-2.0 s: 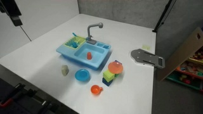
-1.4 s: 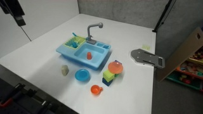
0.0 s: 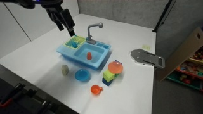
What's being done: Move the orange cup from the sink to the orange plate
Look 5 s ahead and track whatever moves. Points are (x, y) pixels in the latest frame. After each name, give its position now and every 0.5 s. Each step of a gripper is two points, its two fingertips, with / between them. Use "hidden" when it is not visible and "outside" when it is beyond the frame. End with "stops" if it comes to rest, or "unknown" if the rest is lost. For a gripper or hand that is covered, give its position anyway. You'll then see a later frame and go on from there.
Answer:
small orange cup without handle: (89, 56) (89, 56) (89, 56) (89, 56) (89, 56) (89, 56) (89, 56) (89, 56) (89, 56) (92, 50) (98, 47)
gripper: (73, 35)/(63, 30) (82, 39)/(73, 34) (89, 43)/(81, 38) (91, 43)/(82, 39) (89, 47)/(82, 42) (91, 51)/(83, 46) (93, 53)/(85, 48) (93, 55)/(85, 51) (92, 57)/(87, 54) (94, 51)/(90, 49) (100, 43)/(97, 41)

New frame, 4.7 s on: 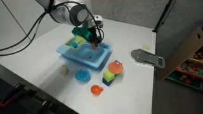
small orange cup without handle: (94, 46) (102, 48) (110, 50) (116, 55) (117, 62) (116, 65) stops
gripper: (97, 46)/(93, 44) (104, 43)/(100, 41) (114, 48)/(110, 46) (120, 57)/(116, 54) (121, 65)/(117, 62) (118, 66)/(115, 63) (118, 67)/(115, 63) (121, 66)/(115, 59) (121, 56)/(113, 49) (108, 48)/(99, 43) (88, 38)/(78, 34)

